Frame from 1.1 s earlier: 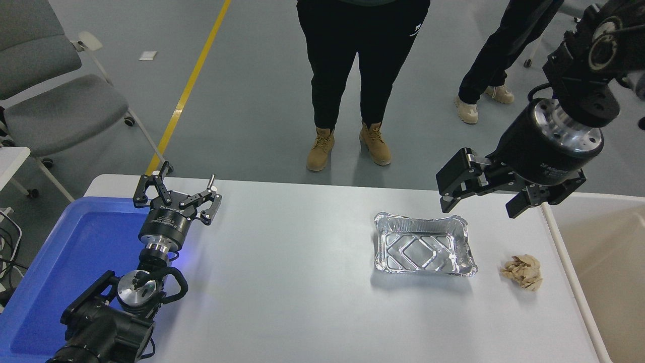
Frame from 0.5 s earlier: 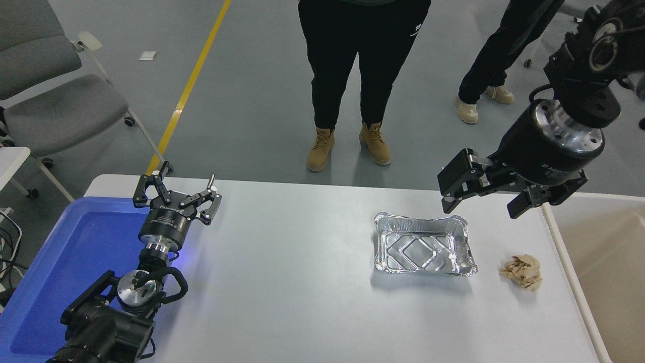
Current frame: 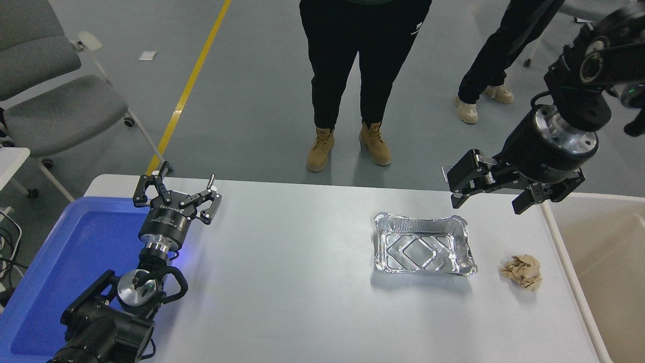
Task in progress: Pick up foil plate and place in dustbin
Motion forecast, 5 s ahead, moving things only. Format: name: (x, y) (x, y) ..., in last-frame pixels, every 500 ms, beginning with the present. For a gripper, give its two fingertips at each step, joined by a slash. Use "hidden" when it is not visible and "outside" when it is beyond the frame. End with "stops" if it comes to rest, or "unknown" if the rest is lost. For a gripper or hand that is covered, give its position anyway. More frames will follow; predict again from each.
silver foil tray: (424, 245) (424, 245) (424, 245) (424, 245) (424, 245) (424, 245) (425, 244) (429, 231) (450, 193) (481, 150) (512, 106)
robot's right gripper: (459, 202)/(516, 208) (462, 207)/(510, 208) (453, 225)/(495, 224) (445, 236)/(484, 234) (444, 242)/(481, 239) (451, 246)/(476, 244) (465, 246)/(466, 246) (467, 236)/(467, 236) (495, 194)/(495, 194) (539, 146)/(539, 146) (558, 122)/(558, 122)

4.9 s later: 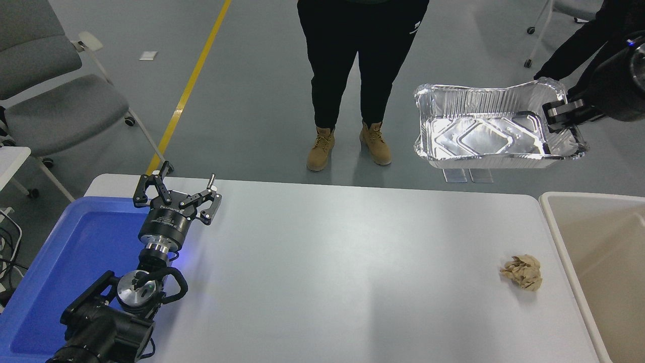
silver foil tray: (496, 125) (578, 31) hidden (644, 118) (639, 192) (632, 232) hidden hidden hidden hidden hidden
robot's right gripper: (555, 124)/(555, 124) (632, 50)/(632, 50) outside outside outside outside outside outside outside (568, 44)/(612, 65) (477, 84)/(526, 87)

